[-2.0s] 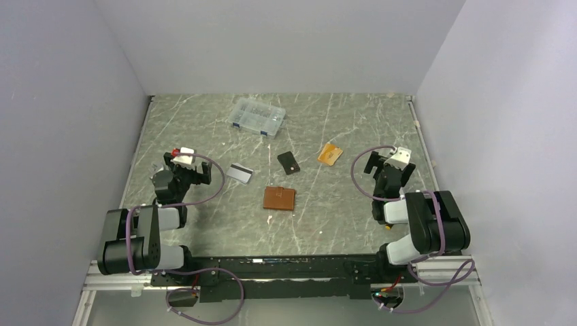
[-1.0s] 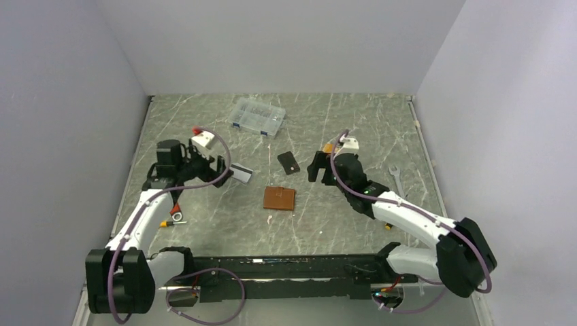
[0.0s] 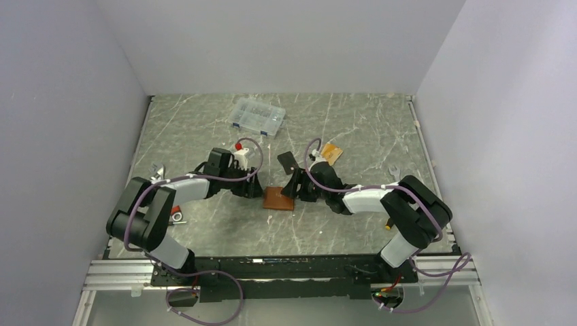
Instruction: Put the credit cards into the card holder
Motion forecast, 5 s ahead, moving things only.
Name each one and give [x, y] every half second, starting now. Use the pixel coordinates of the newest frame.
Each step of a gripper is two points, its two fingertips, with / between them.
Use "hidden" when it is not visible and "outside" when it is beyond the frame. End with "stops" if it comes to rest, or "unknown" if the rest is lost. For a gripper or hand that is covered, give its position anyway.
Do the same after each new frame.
brown leather card holder: [279, 198] [276, 200] [272, 203] [269, 204] [269, 191] hidden [276, 208] stops
robot's left gripper: [255, 191]/[265, 194] [265, 190]/[266, 190] [265, 189]/[265, 189] [264, 189]/[264, 189] [258, 181]/[270, 185] [226, 149]/[237, 152] [218, 156]/[230, 159] [215, 154]/[228, 158] [219, 167]/[232, 170] [230, 178]/[242, 183] [246, 175]/[256, 184]
robot's right gripper: [281, 192]/[295, 194] [283, 195]/[291, 197] [284, 202]/[288, 203] [282, 203]/[284, 204] [281, 190]/[281, 190] [279, 190]/[279, 190] [280, 211]/[280, 210] [269, 237]/[274, 225] [283, 187]/[293, 182] [279, 200]/[287, 197] [287, 221]/[301, 218]

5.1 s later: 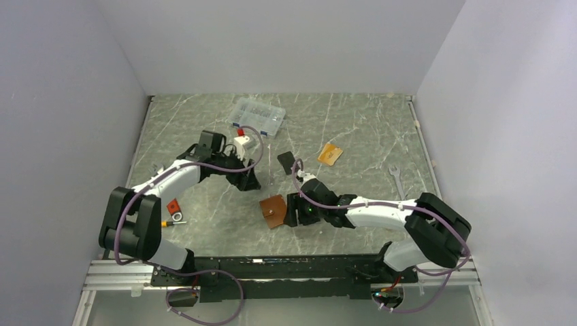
brown leather card holder: [275, 212] [275, 211] [275, 212] [278, 216] [277, 213] [279, 210] [284, 203] [281, 198] [275, 194] [270, 189] [273, 178]
robot's left gripper: [251, 176]/[260, 186] [264, 189]/[272, 200] [266, 200]/[271, 205] [266, 204]/[266, 204] [264, 205]/[264, 205] [265, 207]/[265, 207] [266, 200]/[275, 203] [263, 169]/[266, 187] [261, 186]/[260, 198] [264, 188]/[264, 188] [270, 170]/[270, 170]
robot's right gripper: [284, 221]/[298, 218] [281, 218]/[290, 218] [290, 209]/[294, 210] [303, 214]/[313, 217] [287, 215]/[297, 218] [285, 212]/[291, 214] [293, 203]/[294, 203] [286, 191]/[286, 191] [276, 194]/[277, 194] [281, 182]/[287, 176] [296, 173]/[309, 165]

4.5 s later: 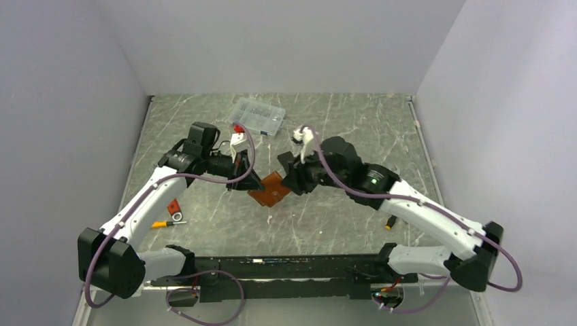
brown leather card holder: [270, 189] [273, 178] [277, 168] [278, 175] [280, 203] [282, 235] [284, 238] [284, 238] [283, 235] [282, 232] [287, 213]
robot's left gripper: [264, 187]/[264, 187] [270, 169]/[270, 170] [269, 166]/[269, 166] [269, 165]/[269, 168] [268, 163]/[267, 169] [262, 171]/[264, 182] [262, 224]/[257, 241] [269, 242]/[259, 256] [276, 238]/[267, 250] [276, 240]/[269, 249] [284, 219]/[277, 237]
robot's right gripper: [282, 182]/[289, 175] [295, 173]/[308, 165] [287, 164]/[296, 160] [286, 159]/[287, 158] [279, 172]/[280, 169] [283, 189]/[295, 181] [296, 228]/[311, 227] [292, 231]/[305, 234] [285, 228]/[294, 232] [285, 230]/[290, 232] [290, 216]/[291, 216]

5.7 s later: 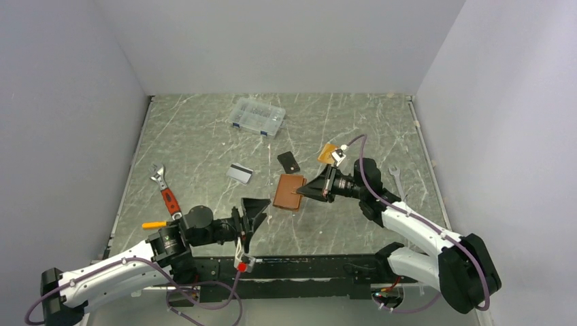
brown leather card holder: [289, 192] [288, 194] [283, 193] hidden [278, 167] [280, 169] [281, 168] [280, 160] [276, 155] [268, 152] [258, 150]
robot's left gripper: [271, 202]/[267, 215] [280, 201]/[276, 210] [282, 198]/[281, 201] [286, 170]/[286, 170] [276, 161]/[276, 161] [280, 164]/[280, 164] [277, 160]/[277, 160] [273, 152]/[275, 162] [273, 156]/[274, 162] [271, 154]/[271, 154] [260, 152]/[261, 152]
robot's right gripper: [298, 191]/[298, 191] [296, 193]/[296, 193] [292, 193]/[292, 193] [296, 164]/[300, 168] [313, 165]/[321, 160] [295, 169]/[301, 158] [287, 176]/[288, 169] [292, 164]/[292, 163] [283, 160]/[284, 160] [279, 160]/[285, 153] [289, 136]/[305, 131]

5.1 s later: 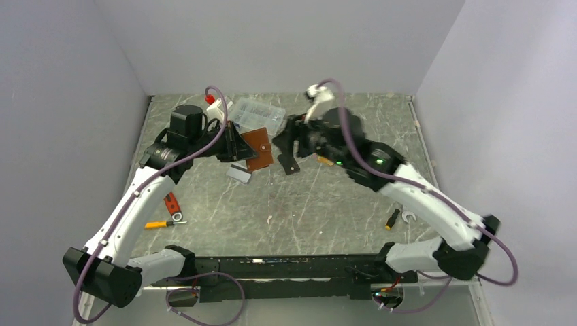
brown leather card holder: [256, 150] [255, 151] [254, 152] [253, 153] [253, 153] [255, 155] [262, 163] [273, 174] [296, 199] [312, 216] [312, 216]
robot's left gripper: [256, 153]/[257, 153] [254, 154]/[254, 154] [254, 156]/[255, 156] [253, 157]/[254, 157] [252, 156]/[253, 156] [253, 157]/[253, 157] [255, 158]/[256, 158] [275, 185]/[276, 185] [288, 214]/[297, 216] [264, 186]/[272, 190] [279, 201]/[284, 209]
robot's right gripper: [274, 140]/[290, 135] [261, 157]/[274, 153] [254, 152]/[268, 148] [257, 150]/[263, 149] [256, 150]/[257, 149] [267, 149]/[268, 149] [295, 150]/[295, 150] [296, 166]/[316, 164] [329, 177]/[347, 180] [318, 192]/[340, 194] [319, 216]/[333, 222]

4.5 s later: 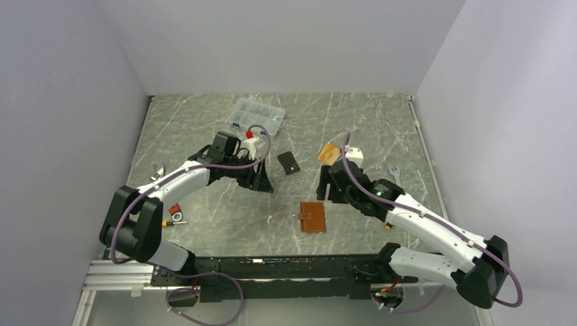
brown leather card holder: [312, 216] [312, 216] [312, 216] [312, 216] [312, 215] [314, 212] [319, 191] [313, 205] [309, 210] stops
robot's left gripper: [264, 187]/[273, 190] [277, 199]/[282, 206] [294, 206]/[297, 215] [300, 211]/[300, 221] [300, 212]/[300, 222] [305, 211]/[304, 221] [270, 160]/[276, 175] [246, 166]/[252, 177] [227, 162]/[235, 171] [225, 164]/[234, 174] [225, 166]/[235, 173]
robot's right gripper: [319, 190]/[340, 192] [319, 216]/[334, 223] [316, 211]/[327, 218] [317, 210]/[325, 217] [316, 208]/[322, 215] [317, 209]/[317, 210] [322, 191]/[323, 191] [317, 201]/[318, 201] [297, 214]/[308, 208] [283, 180]/[297, 179] [258, 164]/[272, 163]

